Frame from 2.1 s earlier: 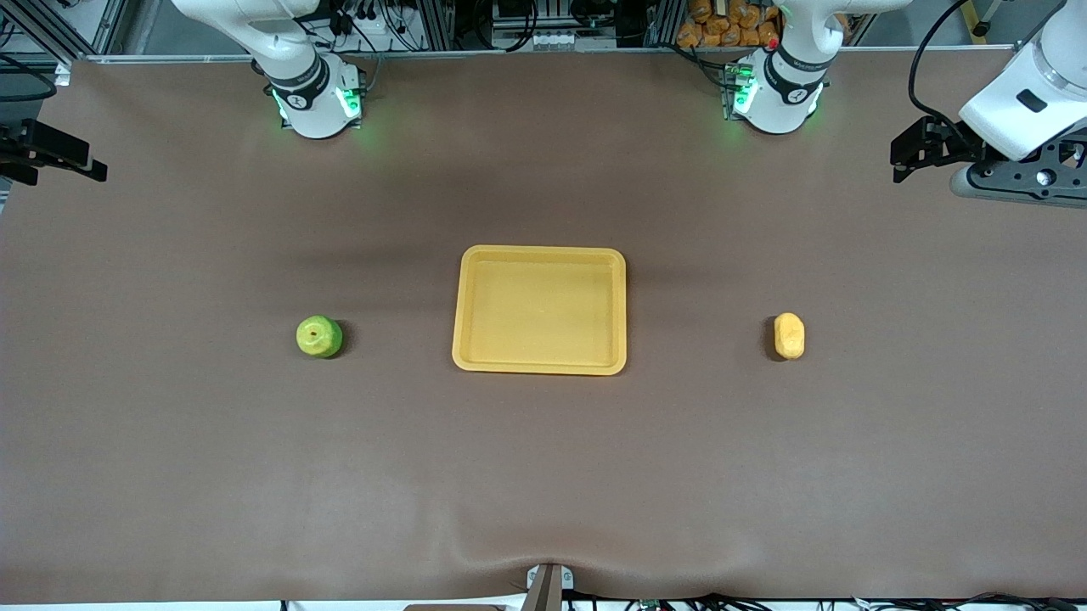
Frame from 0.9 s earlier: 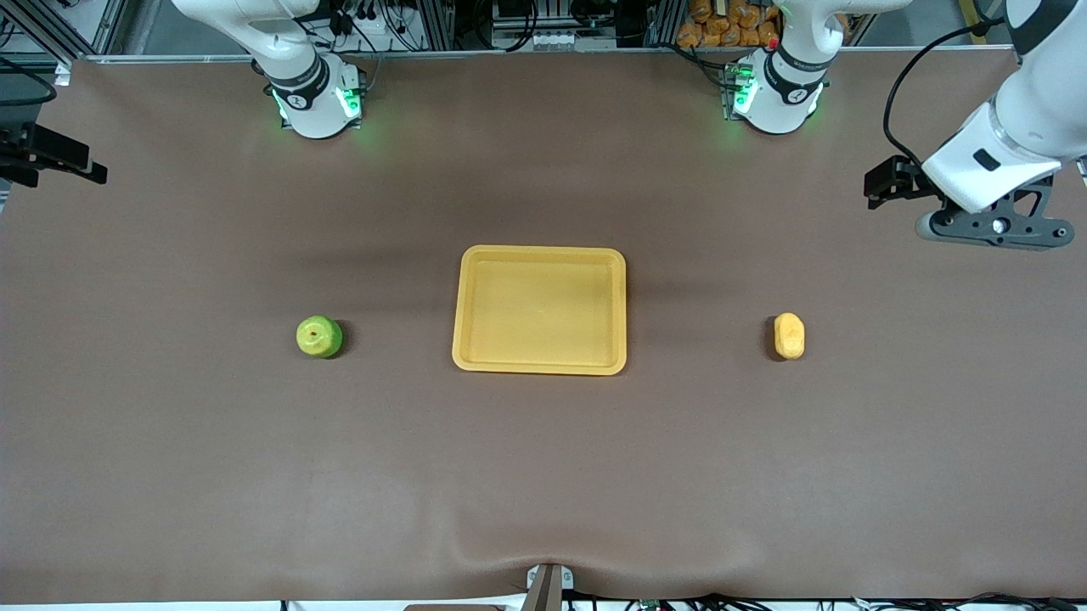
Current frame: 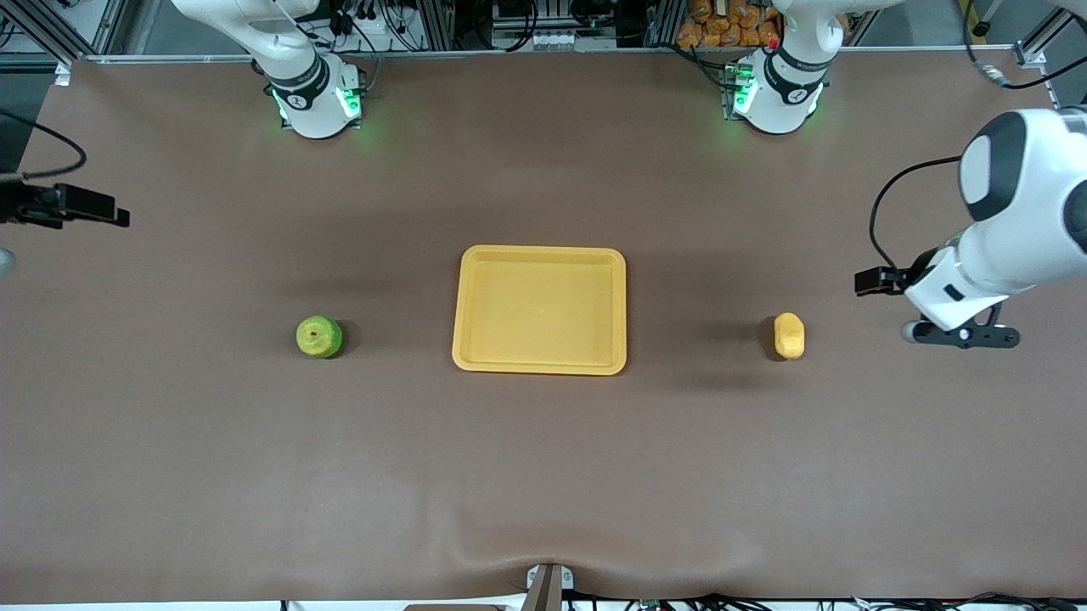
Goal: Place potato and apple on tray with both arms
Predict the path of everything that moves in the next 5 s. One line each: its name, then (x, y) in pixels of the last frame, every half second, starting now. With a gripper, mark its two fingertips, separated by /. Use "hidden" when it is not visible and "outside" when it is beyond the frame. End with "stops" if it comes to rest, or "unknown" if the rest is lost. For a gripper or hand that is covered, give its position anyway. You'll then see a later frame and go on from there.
robot's left gripper: (865, 296)/(924, 299) (847, 319)/(903, 322) (817, 336)/(868, 337) (792, 347)/(840, 345) (789, 350)/(837, 347) (786, 349)/(833, 347) (776, 346)/(822, 345) (769, 345)/(814, 344) (769, 348)/(813, 346) (770, 348)/(805, 346) (776, 350)/(800, 349)
robot's right gripper: (64, 221)/(126, 219) (82, 238)/(142, 237) (112, 260)/(169, 260) (158, 286)/(208, 286) (201, 306)/(247, 309) (235, 317)/(279, 321) (253, 329)/(296, 334) (276, 337)/(318, 342) (291, 335)/(333, 341) stops

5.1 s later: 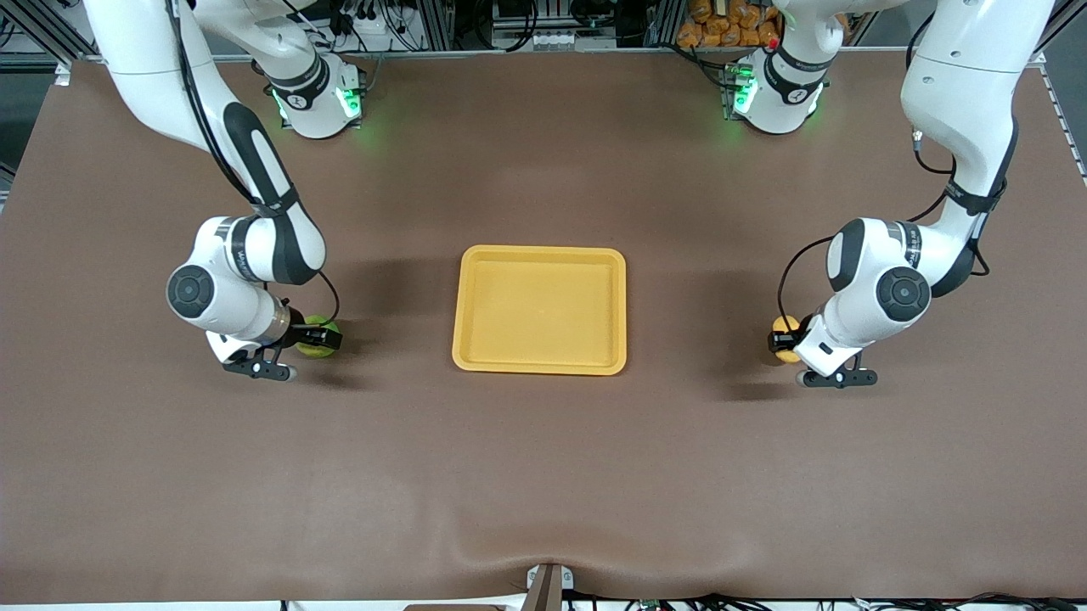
green apple: (318, 336) (318, 336) (309, 326) (298, 314) (326, 305) (359, 296) (396, 289) (437, 288) (467, 291) (491, 297) (495, 301)
yellow potato: (788, 339) (805, 330) hidden hidden hidden hidden hidden hidden hidden (600, 312) (600, 312)
robot's left gripper: (777, 351)/(801, 350) (791, 346)/(817, 345) (782, 332)/(811, 333) (696, 319)/(725, 320) (614, 302)/(642, 302) (590, 305)/(616, 304) (587, 316)/(612, 314) (591, 319)/(617, 317) (580, 329)/(627, 324) (667, 351)/(722, 344) (760, 327)/(822, 326)
robot's right gripper: (298, 339)/(335, 345) (303, 337)/(338, 343) (291, 331)/(327, 336) (281, 316)/(319, 320) (291, 308)/(330, 312) (345, 293)/(385, 300) (378, 289)/(416, 298) (422, 287)/(459, 299) (451, 289)/(485, 302) (475, 293)/(508, 309) (476, 295)/(514, 314)

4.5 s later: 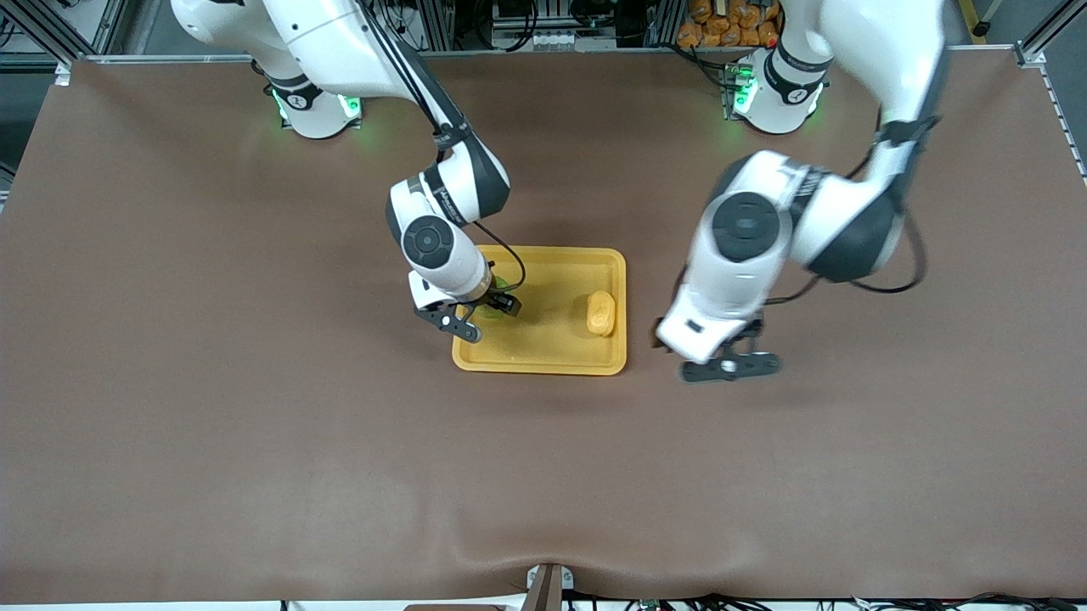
robot's left gripper: (674, 350)/(730, 344) (766, 326)/(828, 325) (810, 290)/(875, 287) (823, 258)/(892, 257) (871, 235)/(942, 236) (901, 227)/(976, 226) (907, 218)/(983, 221) (904, 218)/(980, 224) (898, 227)/(973, 233) (893, 231)/(968, 239) (885, 230)/(960, 238)
robot's right gripper: (476, 294)/(509, 309) (476, 296)/(514, 314) (470, 294)/(510, 314) (426, 305)/(467, 331) (357, 306)/(398, 338) (293, 299)/(335, 331) (215, 303)/(262, 322) (111, 273)/(164, 286) (51, 223)/(111, 236) (38, 202)/(96, 215) (32, 188)/(97, 202)

